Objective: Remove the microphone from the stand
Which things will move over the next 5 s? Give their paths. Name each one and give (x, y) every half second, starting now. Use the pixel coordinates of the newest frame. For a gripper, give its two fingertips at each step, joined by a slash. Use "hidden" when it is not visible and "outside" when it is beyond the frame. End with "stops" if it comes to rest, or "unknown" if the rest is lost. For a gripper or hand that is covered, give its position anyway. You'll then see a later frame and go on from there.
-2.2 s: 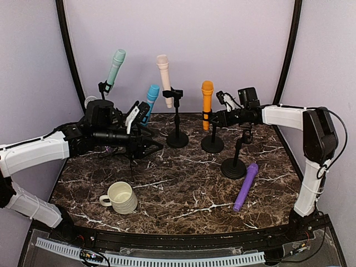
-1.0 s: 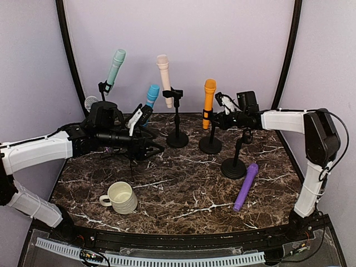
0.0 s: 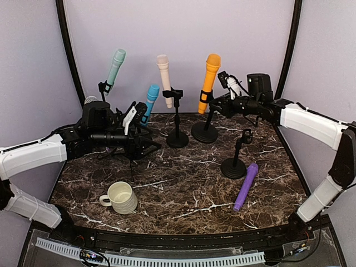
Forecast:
orange microphone: (209, 83) (190, 101) (184, 117) (179, 133) (176, 139) (173, 144) (170, 148) (169, 147) (168, 145) stops
short black microphone stand: (207, 121) (193, 145) (191, 159) (189, 173) (187, 177) (185, 182) (184, 184) (184, 183) (182, 180) (179, 178) (179, 177)
robot's left gripper: (152, 132)/(160, 146) (157, 111)/(163, 125) (171, 123)/(174, 134) (181, 132)/(182, 139) (182, 134)/(183, 139) (180, 147)/(182, 154) (170, 143)/(174, 149) (170, 142)/(174, 148) (169, 141)/(173, 147) (168, 140)/(172, 145) (167, 139)/(171, 145)
robot's right gripper: (209, 104)/(212, 102) (192, 131)/(194, 128) (189, 154)/(191, 151) (186, 156)/(189, 152) (187, 159)/(189, 156) (188, 157)/(196, 148) (185, 166)/(196, 159) (178, 174)/(190, 169) (176, 169)/(181, 166) (174, 166)/(179, 164) (174, 165)/(179, 164)

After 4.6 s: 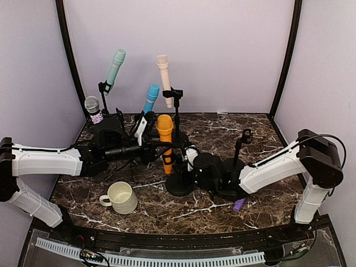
orange microphone: (166, 144) (166, 143) (162, 143) (161, 142) (165, 144) (172, 146) (174, 146) (174, 146) (174, 146) (173, 146) (171, 144)
short black microphone stand: (179, 177) (179, 177) (177, 178) (176, 179) (179, 182) (183, 184) stops
robot's left gripper: (167, 140)/(172, 145) (167, 139)/(171, 145) (163, 139)/(168, 145) (162, 137)/(166, 142) (170, 140)/(173, 146) (175, 144)/(178, 150) (177, 143)/(179, 150) (177, 143)/(180, 149) (176, 143)/(178, 149) (174, 142)/(177, 147) (173, 139)/(175, 144)
robot's right gripper: (174, 166)/(179, 164) (174, 166)/(179, 164) (171, 167)/(176, 165) (171, 167)/(176, 165) (176, 168)/(182, 166) (178, 169)/(188, 165) (180, 167)/(188, 164) (181, 167)/(186, 165) stops

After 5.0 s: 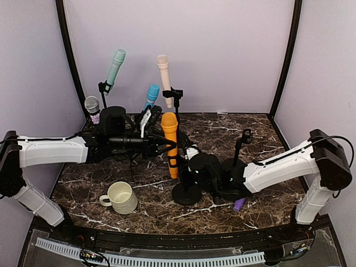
orange microphone: (171, 144) (169, 144) (169, 142) (169, 142) (168, 142) (167, 142) (165, 140) (165, 139) (165, 138) (166, 136) (166, 135)
short black microphone stand: (185, 184) (180, 183) (180, 182) stops
robot's left gripper: (173, 139)/(175, 144) (171, 140)/(173, 146) (171, 138)/(173, 144) (170, 137)/(172, 142) (170, 138)/(173, 145) (169, 138)/(172, 145) (166, 134)/(168, 139) (165, 134)/(167, 139) (167, 135)/(168, 142) (167, 131)/(169, 137) (167, 131)/(170, 136)

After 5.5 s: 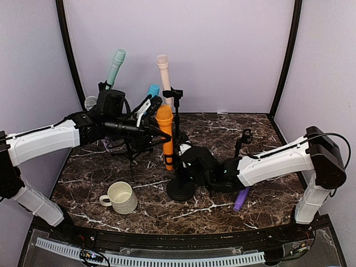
orange microphone: (167, 136) (165, 136) (163, 134) (163, 124) (160, 116) (160, 118) (162, 122) (167, 129) (170, 134) (176, 145) (193, 156)
short black microphone stand: (180, 181) (180, 180) (178, 180) (180, 178) (189, 174) (199, 159) (209, 142) (210, 136) stops
robot's left gripper: (168, 132)/(169, 137) (166, 132)/(168, 139) (165, 132)/(166, 138) (163, 127)/(165, 134) (161, 111)/(163, 117) (159, 111)/(161, 117) (162, 117)/(164, 123) (167, 125)/(169, 130) (171, 130)/(173, 135) (176, 138)/(178, 143) (191, 147)/(194, 150)
robot's right gripper: (176, 166)/(181, 164) (176, 166)/(180, 164) (175, 166)/(180, 164) (176, 166)/(180, 164) (184, 162)/(189, 161) (203, 149)/(208, 148) (206, 131)/(211, 130) (209, 125)/(213, 125) (206, 122)/(218, 121) (205, 113)/(224, 110) (207, 112)/(226, 108)

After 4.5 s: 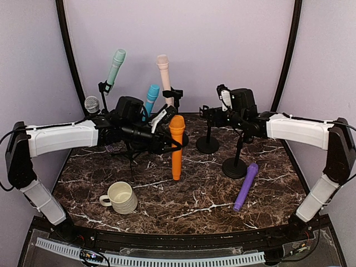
orange microphone: (177, 146) (194, 157) (203, 168) (210, 174) (209, 178) (206, 181) stops
robot's left gripper: (178, 142)/(180, 147) (194, 152)/(198, 155) (203, 167)/(207, 169) (212, 170)/(216, 171) (212, 175)/(217, 175) (208, 177)/(215, 179) (202, 177)/(211, 180) (201, 163)/(210, 167) (180, 121)/(191, 129) (132, 94)/(143, 99) (124, 97)/(135, 103)
robot's right gripper: (205, 114)/(224, 111) (211, 111)/(230, 108) (229, 120)/(250, 119) (239, 123)/(259, 125) (239, 122)/(259, 126) (237, 124)/(257, 128) (237, 124)/(256, 128) (240, 121)/(259, 125) (225, 110)/(239, 110) (190, 112)/(202, 111) (177, 111)/(188, 110)

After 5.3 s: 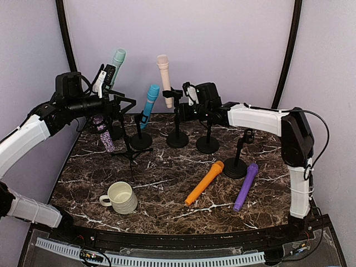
pale pink microphone: (165, 80) (165, 80) (165, 80) (165, 79) (167, 83) (168, 88) (163, 98) (161, 105) (160, 110) (159, 113) (161, 111)
tall black microphone stand with clamp: (177, 122) (177, 122) (177, 122) (176, 122) (178, 128) (180, 136) (178, 150) (177, 156) (177, 159) (176, 161) (176, 162)
robot's left gripper: (124, 96)/(135, 102) (124, 96)/(135, 102) (124, 96)/(135, 102) (124, 96)/(135, 102) (124, 96)/(135, 102) (126, 98)/(136, 105) (129, 99)/(138, 108) (132, 100)/(139, 110) (137, 100)/(142, 111) (150, 102)/(156, 112) (153, 103)/(160, 111)
robot's right gripper: (175, 111)/(184, 110) (172, 108)/(179, 106) (172, 105)/(177, 104) (172, 105)/(176, 104) (176, 110)/(180, 108) (178, 112)/(181, 110) (173, 130)/(176, 128) (170, 140)/(176, 134) (179, 135)/(190, 124) (175, 129)/(183, 117) (171, 137)/(177, 125)

